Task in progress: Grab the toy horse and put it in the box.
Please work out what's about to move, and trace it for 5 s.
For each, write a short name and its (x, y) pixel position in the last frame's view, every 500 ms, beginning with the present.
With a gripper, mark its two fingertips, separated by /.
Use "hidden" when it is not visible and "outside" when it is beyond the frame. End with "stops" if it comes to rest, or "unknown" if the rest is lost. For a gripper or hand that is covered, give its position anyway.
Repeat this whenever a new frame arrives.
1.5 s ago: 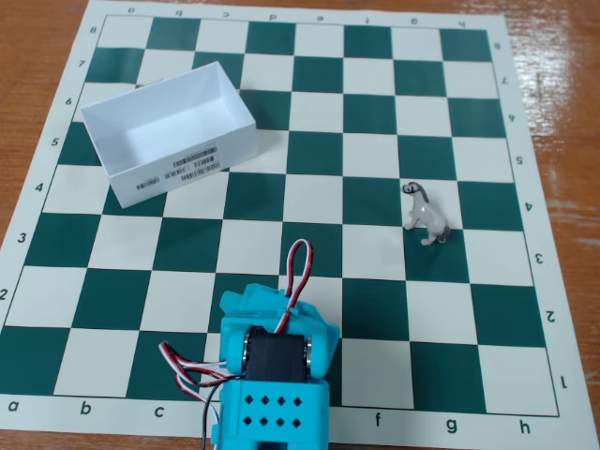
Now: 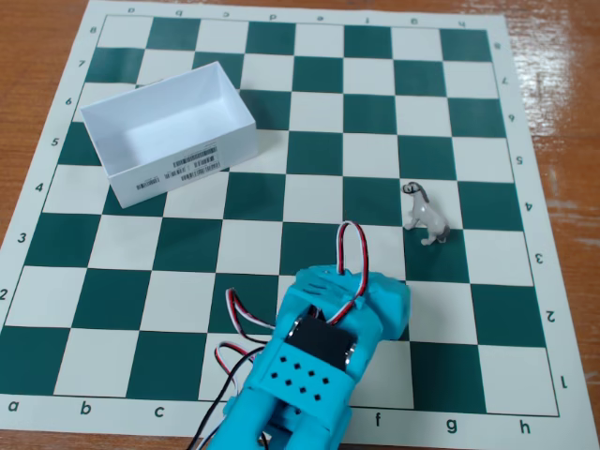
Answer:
gray toy horse: (427, 215) hidden hidden (427, 215) hidden hidden hidden (448, 223) (409, 189) (287, 136) (185, 91)
gripper: (319, 394)/(341, 335) (379, 310)/(398, 248) (374, 321)/(394, 266) (378, 304)/(393, 257) (370, 310)/(381, 268) (380, 311)/(392, 271) (386, 307)/(398, 266) (391, 301)/(393, 296) (371, 269)/(373, 263) (289, 200)/(288, 192) (191, 117)/(189, 110)

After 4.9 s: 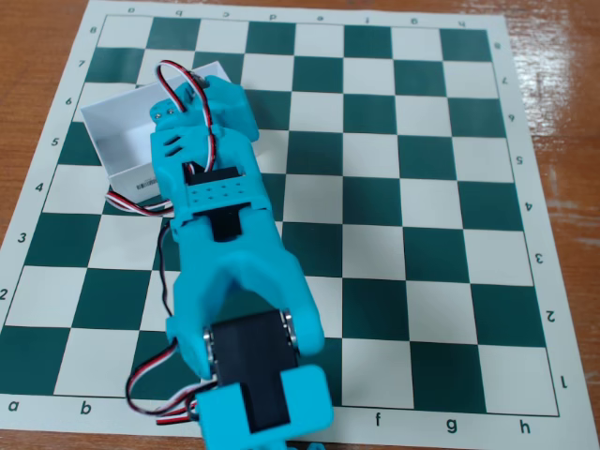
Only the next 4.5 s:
gray toy horse: (189, 94) (168, 79) (156, 69) hidden (176, 152) stops
gripper: (202, 126)/(200, 119) (174, 83)/(172, 76) (160, 75)/(153, 49) (158, 63)/(147, 22) (270, 172)/(270, 129) (291, 324)/(299, 283) outside/(285, 444) outside stops

